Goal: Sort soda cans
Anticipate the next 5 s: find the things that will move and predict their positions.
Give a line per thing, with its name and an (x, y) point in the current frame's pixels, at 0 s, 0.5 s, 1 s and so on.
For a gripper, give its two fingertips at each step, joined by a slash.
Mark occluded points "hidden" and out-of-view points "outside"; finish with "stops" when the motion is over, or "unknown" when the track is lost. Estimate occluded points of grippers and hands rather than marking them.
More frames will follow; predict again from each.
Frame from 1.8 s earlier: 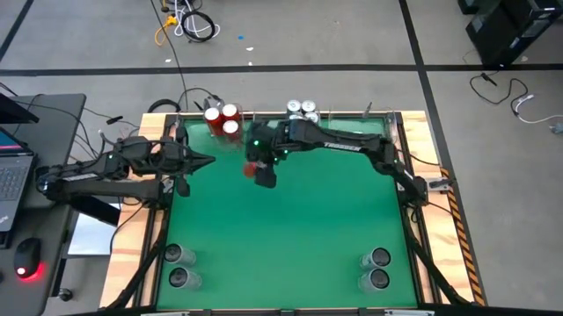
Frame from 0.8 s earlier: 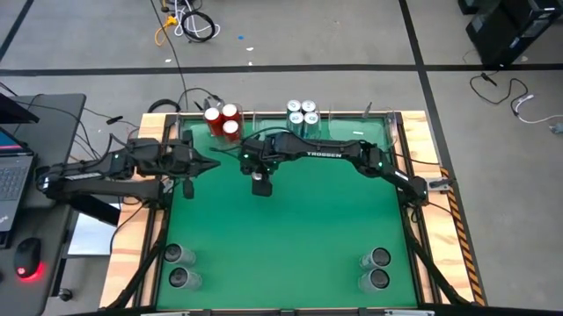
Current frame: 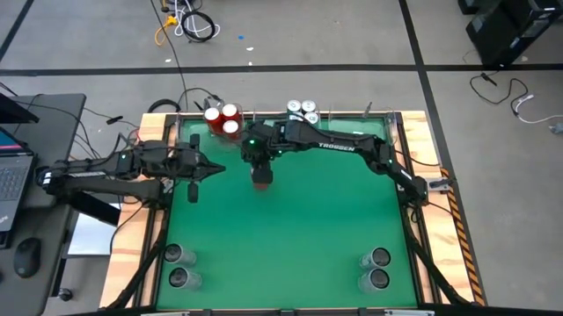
robot's left gripper: (226, 168)/(226, 168) (226, 168)/(226, 168) (225, 169)/(225, 169) (228, 170)/(228, 170) (245, 169)/(245, 169) (251, 168)/(251, 172) (255, 159)/(258, 172) stops
robot's right gripper: (251, 164)/(251, 155) (245, 160)/(245, 160) (235, 171)/(235, 171) (251, 168)/(251, 168) (286, 167)/(286, 167) (286, 169)/(286, 169) (286, 172)/(286, 172) stops

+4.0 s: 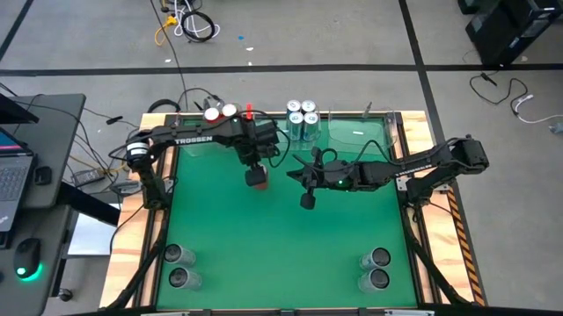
robot's left gripper: (255, 161)/(258, 174) (253, 159)/(257, 172) (254, 162)/(258, 174) (255, 165)/(259, 178) (255, 168)/(258, 180) (254, 175)/(257, 187) (255, 172)/(258, 184) (256, 167)/(256, 173) (251, 185)/(251, 186) (256, 187)/(256, 193) (252, 174)/(256, 191)
robot's right gripper: (287, 174)/(287, 174) (287, 174)/(287, 174) (287, 174)/(287, 174) (289, 176)/(289, 176) (289, 176)/(289, 176) (289, 176)/(289, 176) (279, 182)/(279, 182) (275, 187)/(276, 187) stops

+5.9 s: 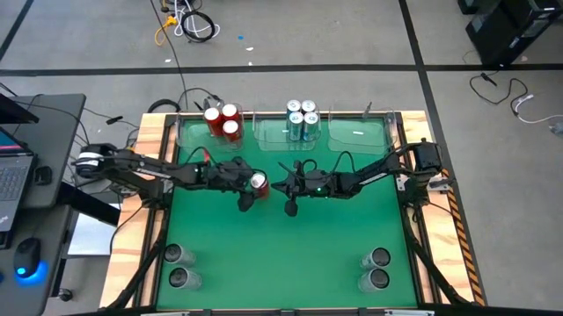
red soda can: (259, 186) (254, 175) (230, 151) (211, 137) (215, 136) stops
robot's left gripper: (259, 175)/(265, 194) (258, 168)/(264, 181) (227, 137)/(238, 147) (198, 125)/(214, 130) (207, 126)/(221, 130) (211, 127)/(226, 132) (209, 127)/(227, 133) (215, 124)/(226, 129) (239, 146)/(239, 147) (241, 160)/(241, 161) (241, 157)/(241, 158)

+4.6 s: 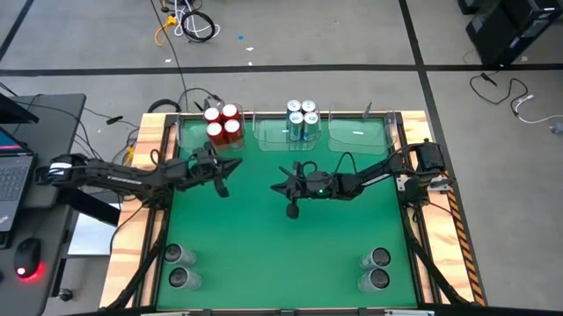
silver can with dark top: (376, 259) (376, 259) (376, 259) (376, 259) (376, 259) (376, 259) hidden (376, 259) (376, 258) hidden (351, 135)
robot's right gripper: (271, 187)/(271, 187) (270, 183)/(270, 183) (295, 185)/(295, 184) (328, 206)/(328, 204) (365, 239)/(366, 237) (376, 260)/(386, 248) (372, 264)/(389, 248) (370, 265)/(385, 250) (367, 245)/(375, 234) (344, 187)/(351, 176) (354, 130)/(363, 120)

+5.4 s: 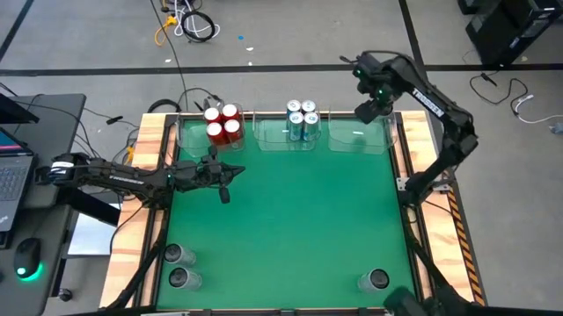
silver can with dark top: (375, 111) (378, 114) (379, 116) (375, 119) (371, 120) (371, 118) (371, 119) stops
robot's right gripper: (374, 112)/(384, 104) (373, 114)/(382, 105) (373, 113)/(382, 105) (371, 110)/(380, 102) (362, 111)/(372, 104) (365, 113)/(376, 104) (366, 107)/(378, 98) (365, 110)/(376, 101) (359, 109)/(369, 101) (364, 119)/(377, 109) (363, 121)/(374, 113)

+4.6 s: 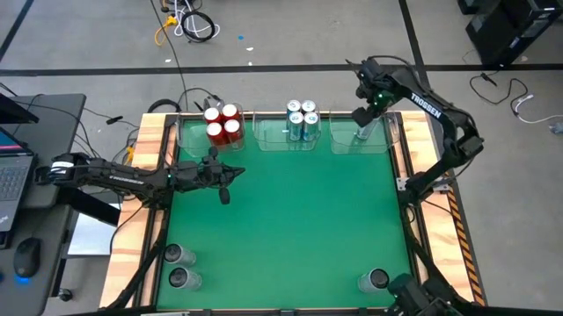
robot's right gripper: (364, 120)/(378, 109) (363, 120)/(374, 113) (368, 115)/(380, 109) (368, 108)/(381, 104) (365, 107)/(378, 104) (363, 112)/(376, 108) (365, 110)/(378, 107) (362, 111)/(379, 106) (360, 112)/(377, 104) (351, 98)/(368, 89) (335, 137)/(341, 125)

